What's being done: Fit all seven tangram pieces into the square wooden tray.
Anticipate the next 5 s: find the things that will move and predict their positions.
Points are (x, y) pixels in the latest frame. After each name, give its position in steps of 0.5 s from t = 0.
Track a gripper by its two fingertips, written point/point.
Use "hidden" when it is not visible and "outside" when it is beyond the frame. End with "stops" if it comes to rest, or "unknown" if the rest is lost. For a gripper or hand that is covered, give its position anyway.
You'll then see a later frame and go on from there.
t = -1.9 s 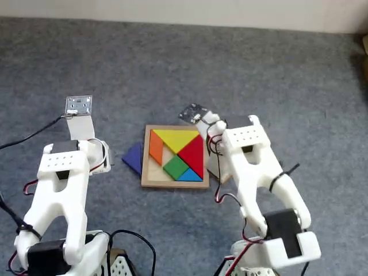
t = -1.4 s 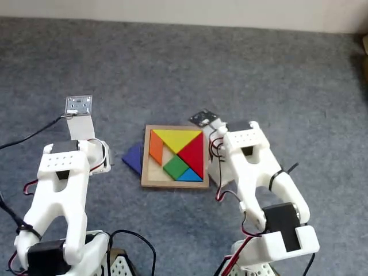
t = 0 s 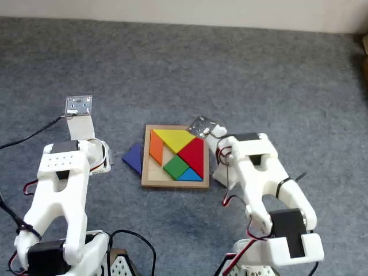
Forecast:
left gripper: (87, 167)/(114, 164) (87, 167)/(114, 164) (85, 168)/(110, 164) (85, 168)/(110, 164) (85, 168)/(110, 164) (85, 168)/(110, 164) (85, 168)/(110, 164) (85, 166)/(112, 164) (86, 159)/(123, 159) (101, 153)/(135, 159) (112, 152)/(139, 160)
right gripper: (220, 180)/(229, 171) (223, 163)/(231, 154) (183, 164)/(186, 152) (169, 160)/(171, 148) (168, 161)/(171, 148) (170, 164)/(180, 149) (191, 174)/(203, 161) (209, 183)/(223, 172) (214, 188)/(228, 178) stops

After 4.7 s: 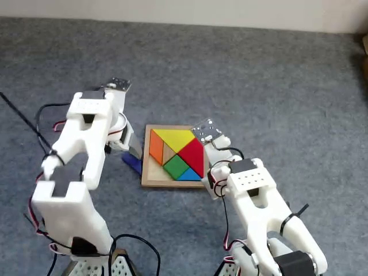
purple triangle piece: (134, 159) (128, 158) (129, 160) (130, 162) (130, 162) (130, 162) (141, 167) (154, 172) (159, 176) stops
left gripper: (109, 151)/(140, 159) (114, 153)/(139, 161) (115, 158)/(143, 165) (116, 163)/(147, 170) (116, 164)/(146, 170) (118, 164)/(144, 170) (130, 164)/(152, 173) (134, 160)/(159, 168) (105, 158)/(136, 161) (71, 166)/(104, 163) (70, 178)/(103, 174)
right gripper: (214, 189)/(229, 179) (214, 189)/(229, 179) (214, 189)/(229, 179) (214, 189)/(229, 179) (214, 189)/(229, 179) (214, 189)/(229, 179) (215, 189)/(230, 179) (216, 188)/(231, 179) (213, 183)/(228, 173) (196, 175)/(210, 165) (169, 177)/(183, 166)

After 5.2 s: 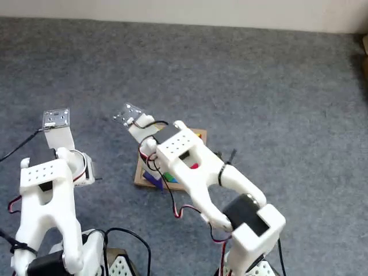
left gripper: (70, 183)/(102, 178) (69, 183)/(101, 178) (69, 182)/(101, 178) (69, 182)/(101, 178) (68, 182)/(86, 179) (71, 194)/(79, 193) (82, 190)/(89, 190) (95, 189)/(102, 190) (105, 193)/(111, 196) (100, 199)/(107, 202) (91, 202)/(98, 204)
right gripper: (158, 178)/(172, 166) (159, 175)/(170, 161) (160, 171)/(167, 156) (175, 171)/(184, 158) (225, 186)/(234, 175) (229, 191)/(235, 186) (228, 182)/(234, 179) (228, 174)/(235, 173) (228, 192)/(235, 191) (228, 197)/(235, 195) (228, 197)/(235, 195)

